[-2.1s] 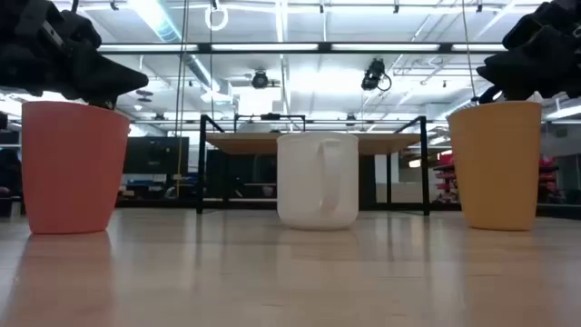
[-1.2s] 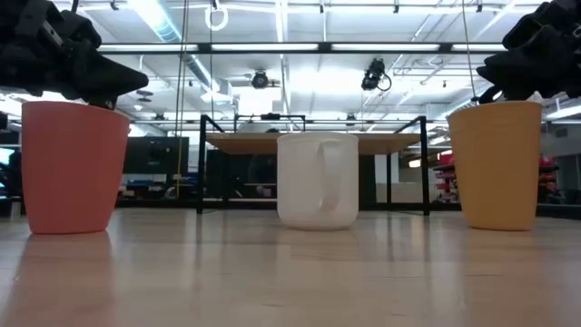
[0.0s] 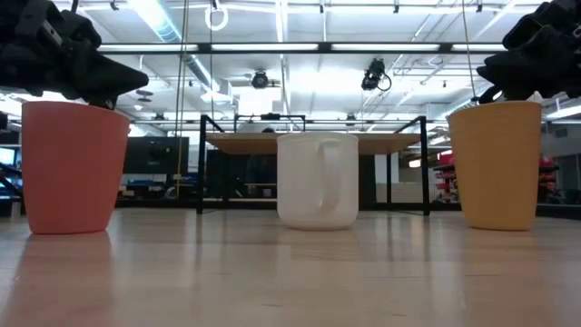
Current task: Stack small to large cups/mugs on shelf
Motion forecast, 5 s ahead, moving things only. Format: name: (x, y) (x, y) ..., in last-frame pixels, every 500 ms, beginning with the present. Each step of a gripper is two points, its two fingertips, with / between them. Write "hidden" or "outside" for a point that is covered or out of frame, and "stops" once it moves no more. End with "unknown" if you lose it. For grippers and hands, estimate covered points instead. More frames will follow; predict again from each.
robot's left gripper: (149, 83)/(147, 81) (149, 78)/(148, 76) (147, 74)/(146, 72) (145, 74)/(143, 71) (144, 82)/(142, 79) (143, 83)/(142, 81) (157, 68)/(155, 63) (205, 65)/(205, 61) (252, 107)/(252, 103) (283, 124)/(284, 120) (292, 143)/(293, 138)
robot's right gripper: (486, 67)/(479, 74) (485, 63)/(478, 70) (481, 32)/(474, 40) outside (370, 35)/(371, 41) (363, 81)/(365, 86) (365, 56)/(367, 61) (373, 63)/(375, 67) (403, 67)/(405, 71) (449, 89)/(451, 92) (456, 88)/(457, 92)

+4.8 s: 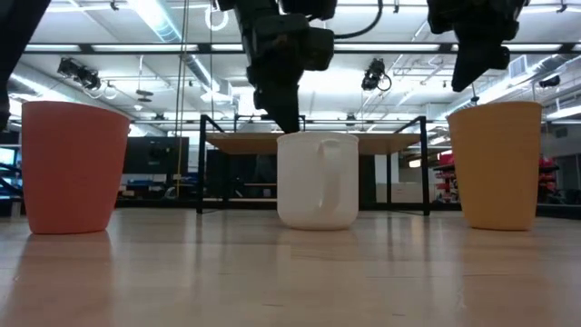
white mug: (318, 181) (318, 181) (318, 181) (318, 181) (309, 182) (307, 182) (301, 182) (296, 182) (291, 182) (285, 124) (274, 91)
robot's left gripper: (293, 137)/(294, 133) (294, 147)/(296, 144) (287, 160)/(289, 157) (307, 125)/(310, 116) (291, 149)/(293, 145) (289, 151)/(293, 148) (285, 163)/(288, 160) (288, 163)/(289, 162) (289, 162)/(289, 162) (285, 92)/(285, 92) (264, 86)/(265, 86)

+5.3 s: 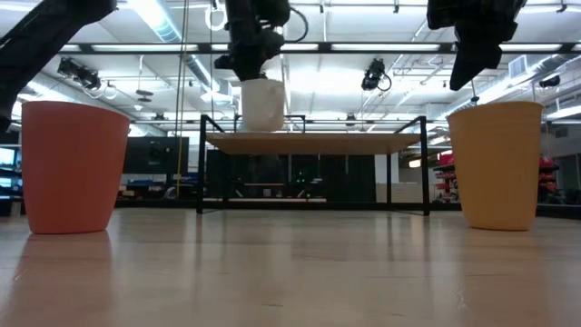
robot's left gripper: (252, 97)/(252, 96) (243, 102)/(244, 102) (244, 104)/(245, 104) (242, 107)/(244, 106) (240, 107)/(247, 104) (234, 36)/(241, 29) outside (128, 56)/(131, 54) (86, 79)/(91, 76) (88, 102)/(92, 96) (89, 111)/(93, 105)
robot's right gripper: (455, 87)/(455, 90) (454, 87)/(454, 90) (453, 86)/(453, 90) (453, 86)/(453, 90) (453, 86)/(453, 90) (453, 86)/(453, 90) (466, 83)/(465, 87) (470, 76)/(469, 80) (467, 73)/(465, 78) (462, 70)/(460, 75) (460, 68)/(459, 73)

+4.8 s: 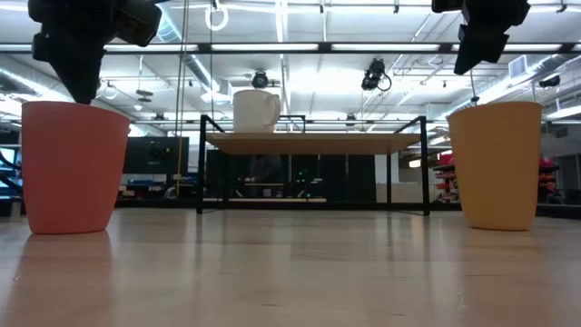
red cup: (74, 167) (74, 167) (74, 167) (89, 165) (140, 117) (213, 38) (267, 18) (292, 33) (303, 60) (314, 73) (303, 90)
robot's left gripper: (86, 104)/(90, 98) (82, 122)/(86, 118) (80, 134)/(84, 131) (86, 140)/(87, 139) (98, 127)/(98, 127) (200, 31)/(200, 30) (246, 12)/(247, 11) (286, 26)/(286, 26) (287, 52)/(288, 52) (298, 72)/(298, 72) (287, 85)/(288, 85)
robot's right gripper: (461, 70)/(460, 74) (458, 67)/(457, 72) (458, 67)/(456, 72) (458, 67)/(456, 72) (457, 67)/(456, 72) (452, 69)/(450, 73) (466, 81)/(464, 85) (464, 66)/(463, 71) (468, 97)/(467, 101) (437, 84)/(438, 88) (437, 91)/(438, 94)

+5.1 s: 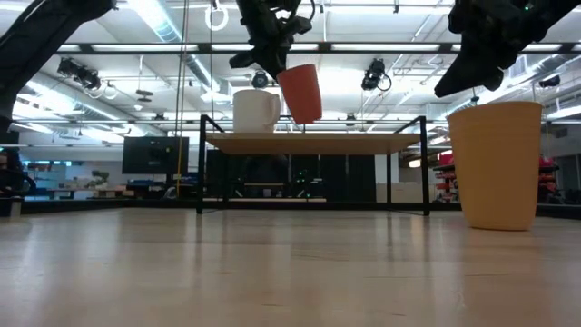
red cup: (300, 94) (292, 97) (290, 97) (300, 93) (300, 102) (301, 102) (303, 101) (307, 100) (307, 100) (308, 103) (310, 107)
robot's left gripper: (284, 87)/(284, 87) (275, 89)/(275, 89) (274, 89)/(275, 88) (284, 87)/(284, 87) (284, 94)/(284, 94) (285, 95)/(286, 94) (284, 95)/(285, 94) (291, 93)/(292, 93) (291, 93)/(292, 93) (288, 102)/(289, 101) (292, 99)/(294, 99)

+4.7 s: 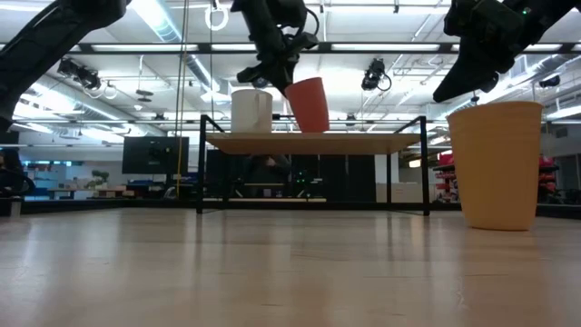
robot's left gripper: (290, 100)/(292, 100) (295, 98)/(297, 97) (297, 97)/(300, 96) (296, 98)/(300, 96) (296, 98)/(300, 95) (295, 95)/(300, 92) (281, 66)/(287, 62) (262, 29)/(266, 25) (248, 13)/(251, 10) (209, 63)/(210, 63) (223, 64)/(224, 64)
robot's right gripper: (436, 98)/(436, 101) (436, 98)/(436, 101) (436, 98)/(436, 101) (436, 98)/(436, 101) (436, 98)/(436, 101) (436, 98)/(436, 101) (434, 93)/(434, 96) (437, 35)/(437, 41) (455, 30)/(456, 36) (458, 27)/(459, 33) (484, 43)/(485, 49)

